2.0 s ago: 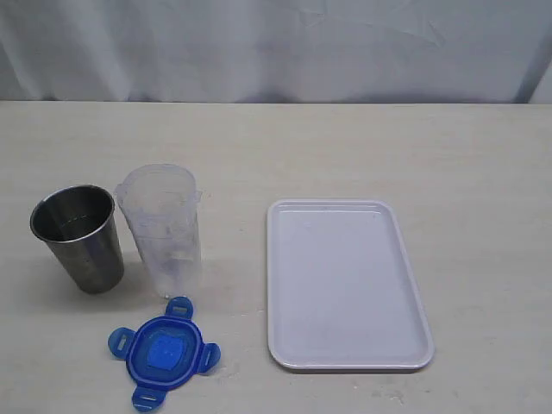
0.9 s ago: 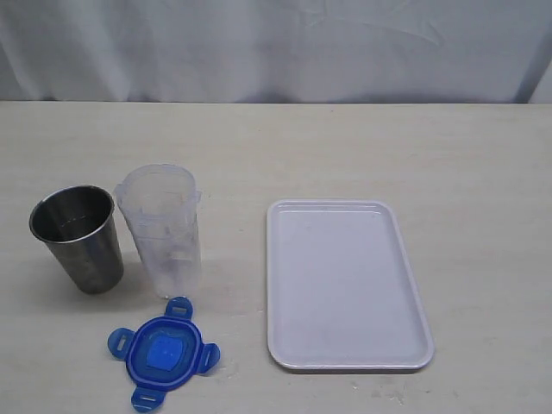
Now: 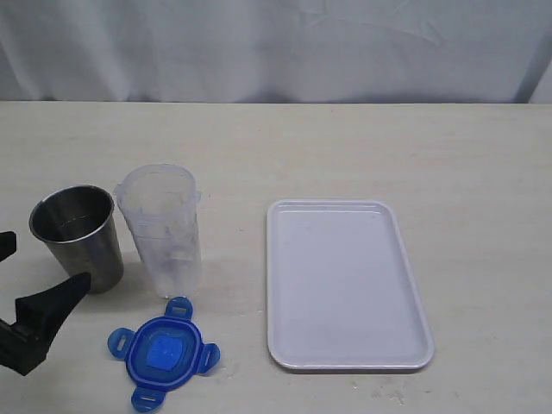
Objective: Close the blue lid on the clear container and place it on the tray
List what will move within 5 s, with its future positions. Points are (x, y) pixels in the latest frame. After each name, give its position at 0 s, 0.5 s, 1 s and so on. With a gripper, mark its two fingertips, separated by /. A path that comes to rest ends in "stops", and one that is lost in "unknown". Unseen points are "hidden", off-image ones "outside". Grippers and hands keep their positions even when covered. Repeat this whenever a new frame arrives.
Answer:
steel cup: (78, 237) (78, 237) (79, 235) (80, 233) (82, 231) (82, 231) (82, 231) (83, 230) (85, 229) (78, 212) (55, 140)
black robot gripper: (89, 275)/(15, 238) (96, 277)/(26, 244) (103, 269)/(36, 240) (109, 259)/(43, 233) (108, 244)/(41, 220) (108, 235)/(43, 213) (122, 234)/(57, 210) (131, 232)/(69, 208) (130, 229)/(72, 207) (125, 214)/(66, 192) (107, 146)/(43, 126)

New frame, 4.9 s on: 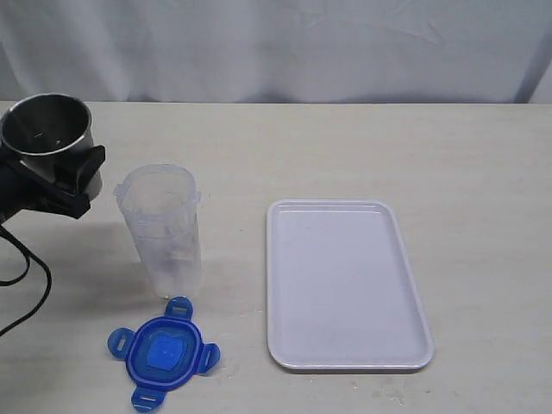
steel cup: (53, 145) (65, 120) (78, 95) (88, 90) (106, 110) (116, 120) (121, 123) (123, 123) stops
black robot gripper: (104, 150)/(41, 132) (116, 130)/(49, 104) (127, 110)/(57, 76) (137, 109)/(64, 68) (149, 137)/(81, 82) (155, 152)/(93, 87) (157, 158)/(102, 88) (154, 160)/(108, 85) (152, 159)/(114, 80) (150, 161)/(120, 79) (149, 162)/(125, 77)

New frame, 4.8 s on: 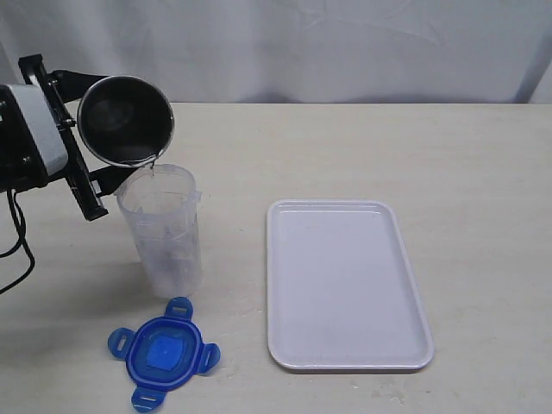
steel cup: (125, 122) (126, 122) (126, 123) (126, 123) (122, 116) (102, 101) (75, 91) (59, 101) (47, 116) (54, 132) (57, 133)
black robot gripper: (149, 161)/(123, 78) (148, 162)/(127, 77) (147, 163)/(129, 76) (147, 164)/(129, 76) (156, 154)/(111, 78) (149, 122)/(79, 76) (120, 91)/(60, 75) (100, 95)/(46, 87) (82, 106)/(34, 102) (90, 122)/(41, 116) (95, 120)/(42, 117)

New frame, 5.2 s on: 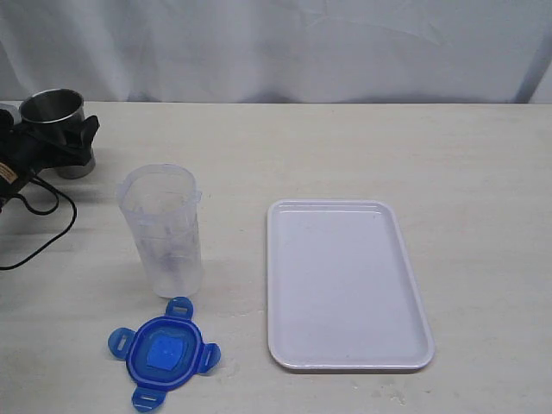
steel cup: (59, 133) (64, 135) (71, 138) (76, 141) stops
black robot gripper: (97, 119)/(43, 117) (103, 125)/(47, 120) (107, 140)/(54, 128) (109, 149)/(59, 132) (102, 149)/(52, 133) (85, 158)/(42, 139) outside outside outside outside outside

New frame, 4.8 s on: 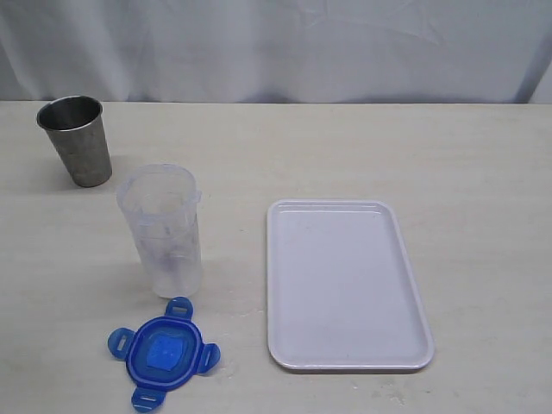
black robot gripper: outside outside (12, 239)/(17, 223) (48, 272)/(56, 255) (67, 280)/(75, 265) (92, 309)/(99, 292) (116, 354)/(124, 337) (129, 352)/(137, 335) (144, 350)/(151, 334) (141, 352)/(148, 336) (138, 353)/(145, 337)

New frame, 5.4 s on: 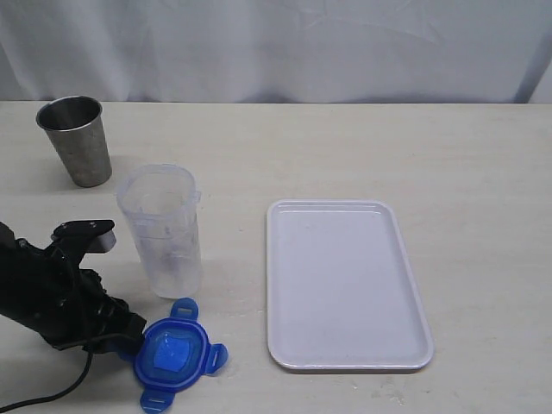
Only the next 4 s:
blue lid with four tabs: (172, 354) (172, 354) (166, 364) (151, 359) (128, 342) (80, 299) (61, 223) (87, 125) (130, 89)
black robot gripper: (135, 354)/(143, 339) (131, 349)/(141, 333) (131, 353)/(142, 333) (121, 342)/(132, 321) (105, 321)/(116, 301) (75, 281)/(85, 262) (59, 215)/(69, 196) (73, 140)/(79, 104) (87, 132)/(109, 69)

